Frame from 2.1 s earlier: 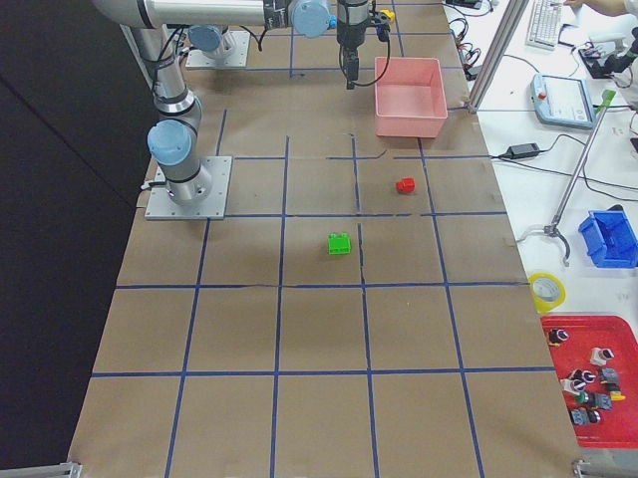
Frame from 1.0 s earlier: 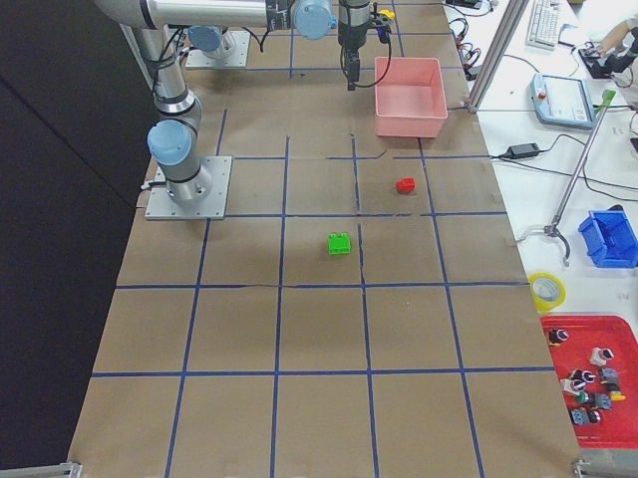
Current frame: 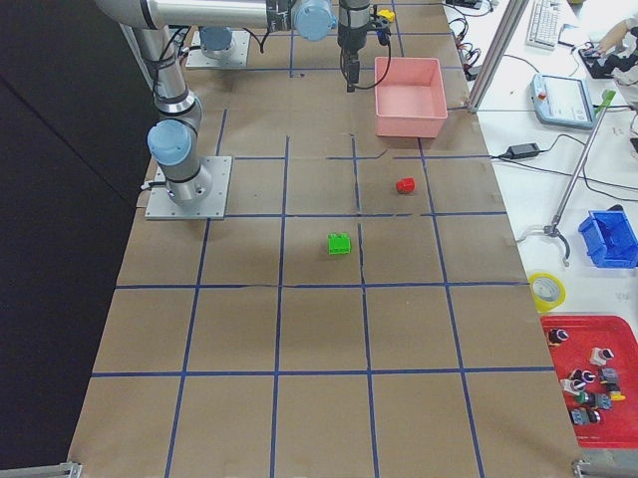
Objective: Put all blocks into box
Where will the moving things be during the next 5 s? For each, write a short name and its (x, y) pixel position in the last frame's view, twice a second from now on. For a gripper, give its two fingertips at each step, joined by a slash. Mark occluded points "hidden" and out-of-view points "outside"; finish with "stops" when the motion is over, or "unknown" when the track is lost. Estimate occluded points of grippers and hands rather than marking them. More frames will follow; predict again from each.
robot's left gripper: outside outside outside outside outside/(328, 4) (322, 9)/(330, 17) (329, 18)/(336, 27) stops
robot's right gripper: (347, 74)/(351, 92) (352, 92)/(360, 112) (351, 132)/(360, 156) (360, 174)/(368, 199) (358, 217)/(362, 242) (349, 230)/(351, 255) (341, 230)/(342, 255) (341, 231)/(342, 255) (339, 231)/(340, 255) (337, 232)/(338, 255) (335, 235)/(336, 253)

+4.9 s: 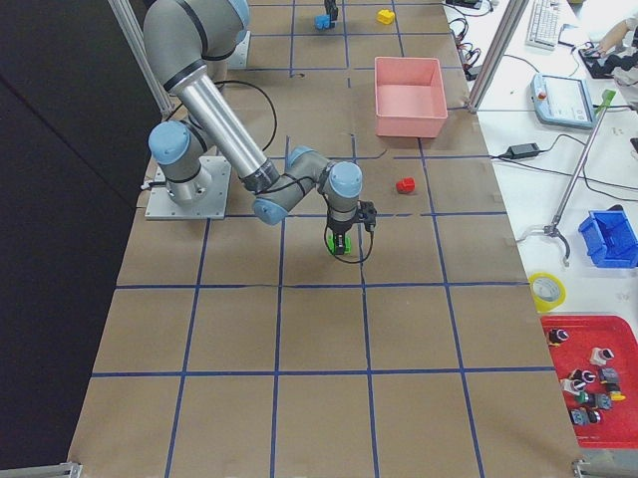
green block: (339, 243) (346, 230) (353, 218) (368, 186) (389, 140) (404, 109) (408, 94) (409, 77) (402, 87) (394, 105) hidden
blue block: (325, 22) hidden hidden hidden hidden hidden (404, 95) (406, 95) (407, 95) (407, 95) hidden
robot's left gripper: (330, 22)/(333, 29) (340, 2)/(343, 9) outside (410, 4)/(410, 12) (420, 48)/(421, 56) (416, 55)/(418, 64) (415, 20)/(421, 31) outside outside outside (399, 8)/(390, 15)
robot's right gripper: (336, 234)/(337, 254) (335, 236)/(336, 252) (343, 218)/(343, 235) (375, 175)/(377, 192) (395, 122)/(397, 139) (400, 104)/(404, 120) (403, 88)/(405, 105) (406, 68)/(406, 84) (407, 65)/(407, 81) (404, 64)/(405, 86) (410, 84)/(416, 103)

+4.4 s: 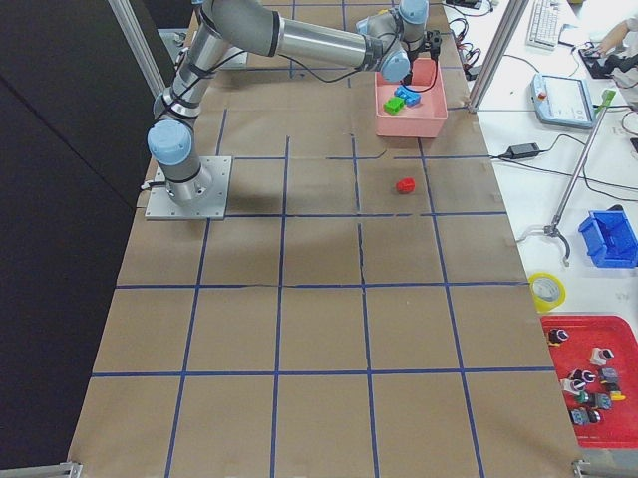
red block: (405, 185) (405, 185) (405, 185) (405, 185) (405, 185) (405, 185) (405, 185) (405, 185) (407, 177) (409, 169) (410, 159)
yellow block: (386, 17) (386, 17) (386, 17) (386, 17) (386, 17) (387, 16) (395, 8) (403, 0) (407, 23) (411, 46) (414, 64)
robot's left gripper: outside (401, 4)/(392, 12) (392, 14)/(383, 21) (388, 15)/(379, 21) (389, 15)/(381, 21) (389, 16)/(383, 20) (395, 3)/(389, 8) outside/(404, 4) (414, 20)/(415, 27) (411, 48)/(415, 56) (415, 52)/(421, 62)
robot's right gripper: (405, 63)/(405, 85) (409, 77)/(415, 96) (409, 102)/(414, 121) (407, 136)/(409, 156) (400, 162)/(403, 181) (398, 171)/(403, 191) (402, 175)/(407, 194) (402, 178)/(407, 194) (405, 178)/(407, 186) (415, 169)/(417, 176) (409, 159)/(412, 167)

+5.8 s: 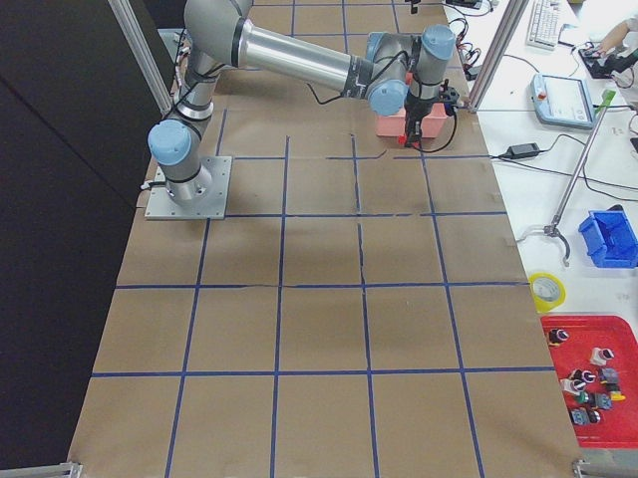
red block: (406, 139) (405, 128) (405, 116) (404, 107) (401, 110) (398, 114) stops
robot's left gripper: (407, 5)/(413, 15) outside outside stops
robot's right gripper: (407, 138)/(407, 146) (406, 100)/(404, 108) (412, 78)/(408, 86) (416, 71)/(409, 86) (407, 66)/(404, 87) (372, 60)/(377, 81) (341, 65)/(346, 85) (329, 74)/(332, 94) (332, 71)/(334, 91) (333, 64)/(335, 84) (333, 65)/(336, 85)

